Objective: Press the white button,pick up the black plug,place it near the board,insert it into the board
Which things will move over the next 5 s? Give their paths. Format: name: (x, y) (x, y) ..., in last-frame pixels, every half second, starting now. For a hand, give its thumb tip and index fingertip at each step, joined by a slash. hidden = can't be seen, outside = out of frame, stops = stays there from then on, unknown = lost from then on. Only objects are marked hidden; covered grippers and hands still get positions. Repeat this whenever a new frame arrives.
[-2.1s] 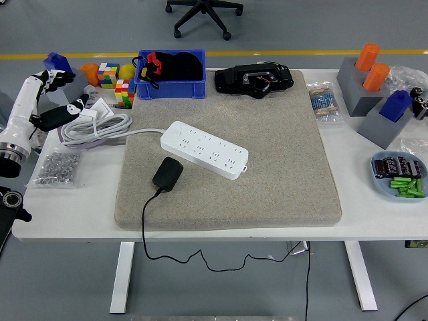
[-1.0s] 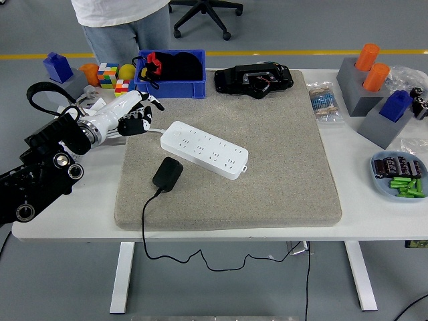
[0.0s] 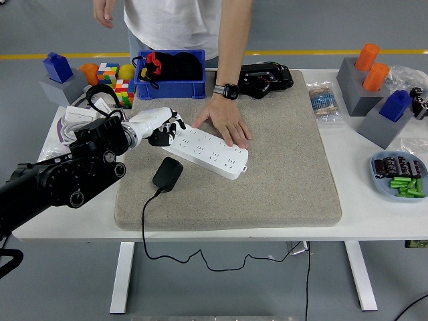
white and black robot hand: (174, 124)/(185, 128) (172, 124)/(181, 128) (171, 128)/(179, 132) (171, 129)/(179, 134) (170, 130)/(179, 134) (167, 128)/(175, 133) (175, 115)/(186, 120) (163, 132)/(173, 134) (168, 167)/(172, 136) (179, 183)/(172, 147) (173, 184)/(172, 156)
human hand on the left: (109, 19)/(111, 28) (134, 30)/(136, 34) (133, 36)/(134, 41) (132, 37)/(134, 41) (130, 37)/(133, 42) (130, 37)/(133, 42) (133, 38)/(135, 43) (136, 41)/(138, 45) (142, 45)/(143, 48) stops

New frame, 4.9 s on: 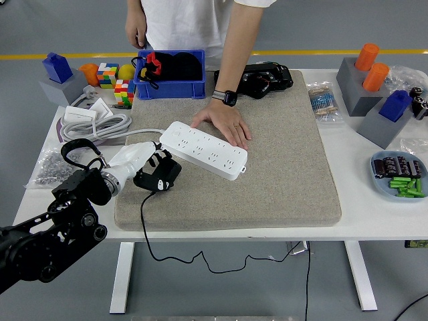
black plug: (166, 174) (167, 173) (174, 148) (183, 140) (180, 142) (174, 144) (173, 145) (175, 148) (179, 149) stops
white and black robot hand: (173, 185)/(171, 156) (174, 182)/(173, 156) (183, 156)/(181, 132) (191, 146)/(189, 124) (189, 147)/(186, 125) (183, 148)/(179, 127) (183, 150)/(179, 129) (187, 151)/(181, 128) (198, 146)/(187, 112) (201, 144)/(183, 106) (190, 154)/(175, 112)
human hand (with watch) on the right: (193, 127)/(235, 146) (193, 127)/(235, 146) (193, 127)/(237, 146) (193, 127)/(237, 146) (193, 128)/(237, 146) (194, 129)/(238, 147) (198, 134)/(242, 153) (200, 136)/(243, 158) (200, 139)/(243, 160) (200, 140)/(240, 161) (199, 139)/(229, 160)
human hand on the left: (141, 45)/(142, 49) (141, 45)/(142, 49) (141, 45)/(142, 49) (141, 46)/(142, 49) (141, 46)/(142, 49) (141, 46)/(142, 49) (140, 46)/(141, 49) (139, 45)/(139, 49) (138, 45)/(137, 48) (149, 43)/(149, 47) (188, 42)/(189, 49)

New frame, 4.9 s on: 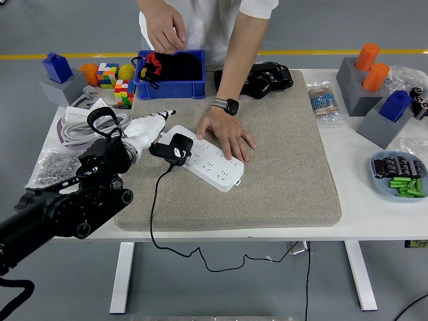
black plug: (179, 150) (173, 151) (173, 152) (174, 151) (174, 151) (174, 150) (177, 147) (178, 145) (178, 146) (178, 145) (180, 142)
white and black robot hand: (191, 154)/(175, 112) (186, 157)/(175, 114) (199, 140)/(190, 94) (175, 153)/(167, 118) (174, 164)/(167, 135) (181, 167)/(170, 139) (189, 165)/(177, 134) (194, 160)/(182, 132) (192, 159)/(180, 131) (168, 134)/(157, 110) (116, 114)/(100, 95)
human hand (with watch) on the right: (199, 139)/(229, 160) (199, 139)/(229, 160) (199, 139)/(229, 159) (199, 139)/(242, 161) (199, 139)/(242, 161) (200, 139)/(242, 161) (200, 139)/(242, 161) (200, 139)/(242, 161) (203, 142)/(243, 164) (216, 153)/(246, 173) (219, 146)/(251, 167)
human hand on the left: (184, 41)/(185, 49) (202, 45)/(203, 52) (193, 40)/(195, 47) (177, 31)/(175, 34) (155, 41)/(152, 43) (158, 45)/(156, 48) (158, 46)/(156, 49) (158, 47)/(154, 49) (158, 48)/(152, 51) (149, 41)/(146, 44) (127, 18)/(131, 22)

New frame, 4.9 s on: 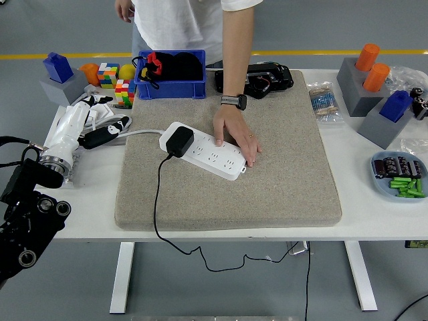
white and black robot hand: (128, 118)/(112, 99) (69, 96)/(48, 79) (57, 94)/(35, 78) (53, 96)/(31, 80) (54, 94)/(33, 77) (55, 95)/(35, 79) (58, 97)/(39, 81) (59, 98)/(39, 82) stops

